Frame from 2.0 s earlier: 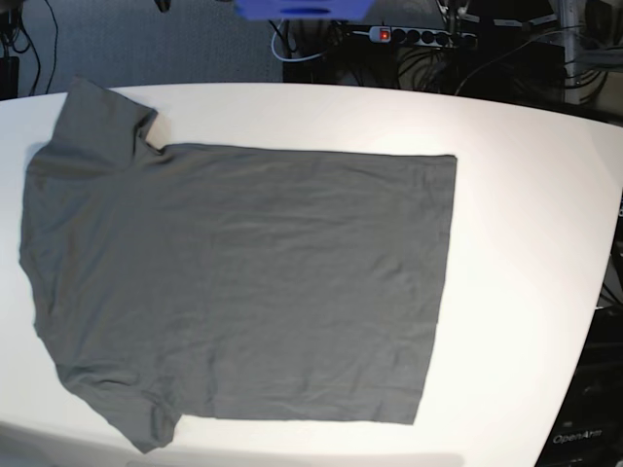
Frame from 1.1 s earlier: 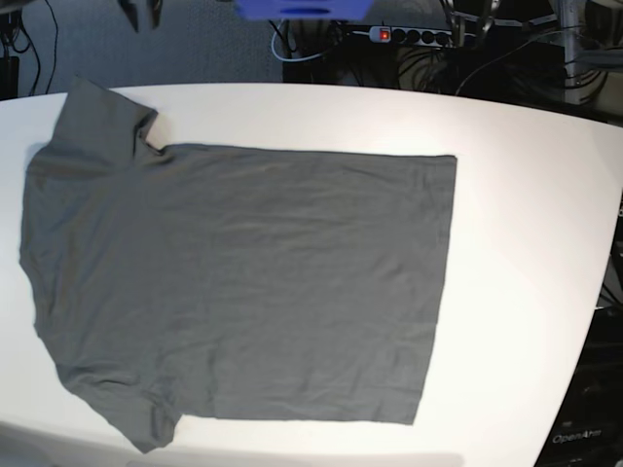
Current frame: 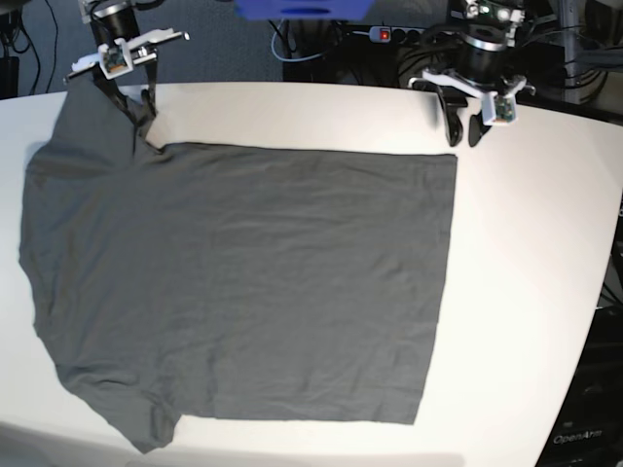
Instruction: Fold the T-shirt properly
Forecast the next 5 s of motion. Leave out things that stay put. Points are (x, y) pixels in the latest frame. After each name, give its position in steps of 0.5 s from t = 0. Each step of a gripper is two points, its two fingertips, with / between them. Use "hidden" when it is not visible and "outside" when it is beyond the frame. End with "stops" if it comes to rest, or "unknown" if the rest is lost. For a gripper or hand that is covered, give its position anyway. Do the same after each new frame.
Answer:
robot's left gripper: (465, 148)/(448, 147) (490, 162)/(457, 164) (479, 172)/(443, 174) (454, 189)/(414, 188) (439, 185)/(412, 184) (438, 181)/(418, 182) (428, 183)/(426, 183) stops
robot's right gripper: (145, 119)/(130, 123) (144, 119)/(129, 124) (144, 121)/(129, 125) (143, 126)/(128, 130) (143, 126)/(128, 131) (143, 126)/(128, 131) (142, 131)/(127, 136) (149, 129)/(119, 138) (142, 122)/(108, 132) (103, 176)/(71, 181) (32, 208)/(6, 203)

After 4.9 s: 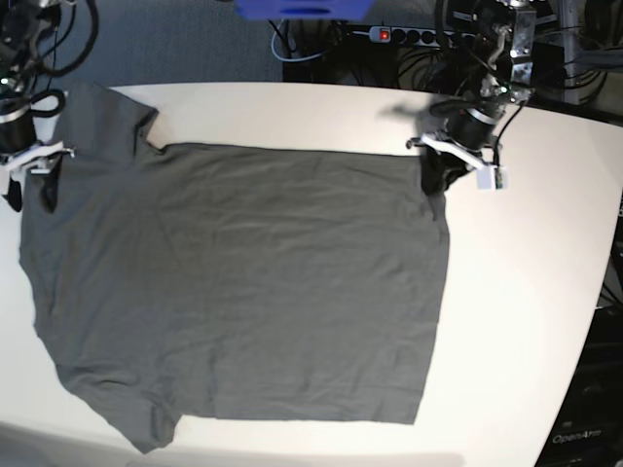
robot's left gripper: (429, 182)/(426, 182) (428, 182)/(426, 182) (428, 182)/(426, 182) (428, 182)/(426, 182) (428, 182)/(426, 182) (428, 182)/(426, 182) (428, 182)/(426, 182) (428, 182)/(426, 182) (437, 182)/(435, 182) (442, 186)/(440, 186) (435, 214)/(433, 214)
robot's right gripper: (47, 210)/(19, 208) outside (25, 159)/(6, 146) (36, 166)/(15, 154) (42, 168)/(21, 157) (43, 174)/(22, 162) (56, 173)/(37, 161) (56, 172)/(55, 171) (41, 178)/(39, 178) (31, 196)/(29, 195) (38, 224)/(37, 224)

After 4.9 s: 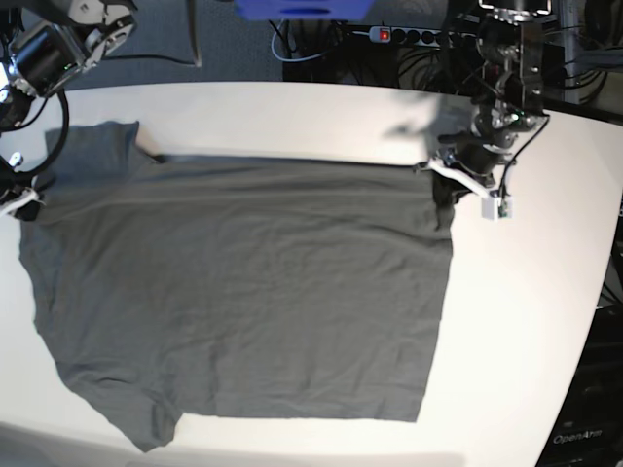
grey T-shirt: (226, 285) (226, 296) (228, 307) (229, 319) (230, 326) (232, 332) (230, 336) (229, 339) (229, 344) (230, 349) (230, 351)
robot's left gripper: (439, 208)/(437, 208) (422, 242)/(420, 242) (426, 269)/(424, 269) (445, 289)/(443, 289) (450, 305)/(448, 305) (460, 304)/(457, 305) (458, 331)/(455, 332) (453, 341)/(451, 342) (455, 342)/(453, 343) (461, 348)/(459, 349) (474, 355)/(472, 356)
robot's right gripper: (34, 218)/(33, 217) (40, 247)/(38, 247) (33, 276)/(32, 276) (43, 303)/(42, 302) (66, 306)/(65, 305) (65, 324)/(64, 324) (79, 337)/(78, 337) (90, 350)/(89, 349) (82, 364)/(81, 363) (77, 372)/(76, 372) (74, 384)/(72, 384)

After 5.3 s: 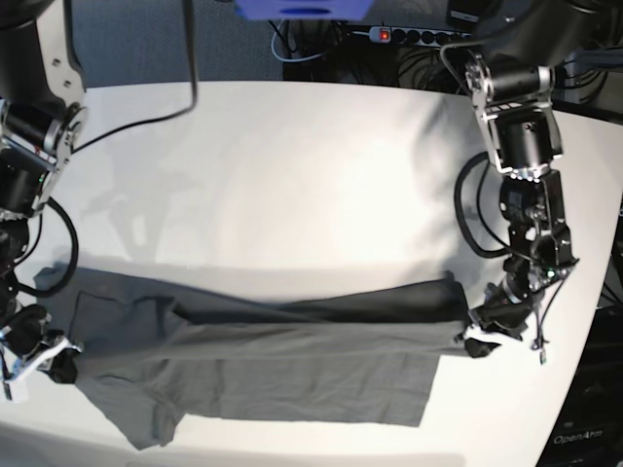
robot's left gripper: (477, 355)/(475, 356) (463, 374)/(461, 374) (447, 368)/(445, 368) (459, 379)/(457, 380) (451, 369)/(449, 369) (452, 372)/(449, 373) (453, 375)/(451, 375) (453, 369)/(451, 370) (452, 365)/(450, 366) (452, 357)/(449, 358) (453, 358)/(450, 359)
robot's right gripper: (72, 381)/(71, 381) (56, 340)/(55, 340) (45, 327)/(44, 327) (46, 329)/(45, 329) (51, 330)/(50, 330) (58, 342)/(56, 342) (80, 357)/(78, 357) (92, 361)/(91, 361) (90, 365)/(89, 365) (70, 359)/(69, 358) (70, 358)/(67, 357)

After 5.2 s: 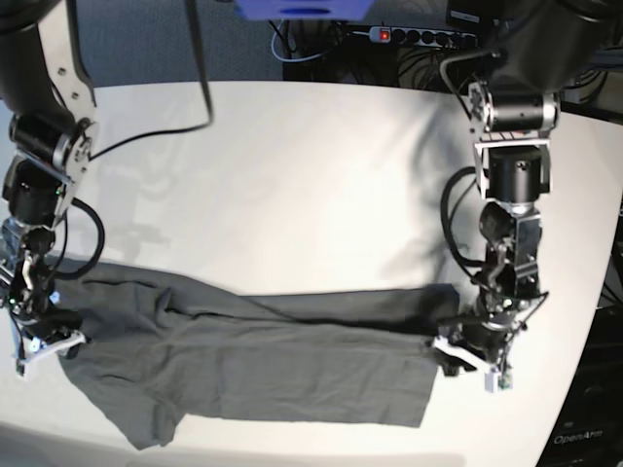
robot's left gripper: (464, 372)/(446, 375) (475, 376)/(441, 380) (440, 352)/(406, 350) (425, 320)/(418, 320) (425, 328)/(419, 328) (417, 322)/(411, 322) (428, 318)/(422, 318) (432, 318)/(426, 318) (448, 316)/(442, 315) (456, 315)/(450, 314) (453, 314)/(447, 312)
robot's right gripper: (75, 355)/(62, 348) (79, 344)/(60, 335) (84, 327)/(74, 322) (88, 333)/(82, 331) (92, 321)/(86, 318) (89, 317)/(82, 314) (89, 317)/(82, 314) (86, 300)/(80, 297) (70, 286)/(64, 283) (58, 273)/(53, 270) (52, 271)/(47, 268)

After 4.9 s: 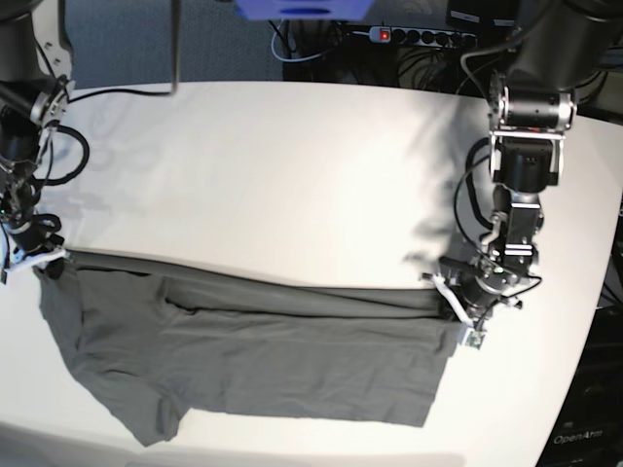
grey T-shirt: (228, 343) (228, 339) (229, 335) (231, 330) (233, 326) (233, 326) (233, 326) (233, 321) (233, 313) (232, 306) (231, 305)
robot's left gripper: (451, 314)/(445, 312) (463, 313)/(457, 311) (466, 302)/(460, 300) (465, 287)/(459, 284) (463, 268)/(458, 266) (463, 267)/(457, 264) (463, 267)/(457, 264) (463, 267)/(457, 264) (467, 262)/(461, 259) (466, 230)/(460, 227) (472, 269)/(466, 266)
robot's right gripper: (52, 272)/(47, 269) (48, 264)/(44, 261) (53, 255)/(48, 252) (56, 235)/(53, 233) (60, 205)/(56, 204) (61, 203)/(56, 203) (76, 262)/(71, 262) (91, 271)/(86, 270) (86, 239)/(82, 239) (92, 216)/(87, 216) (92, 214)/(88, 213)

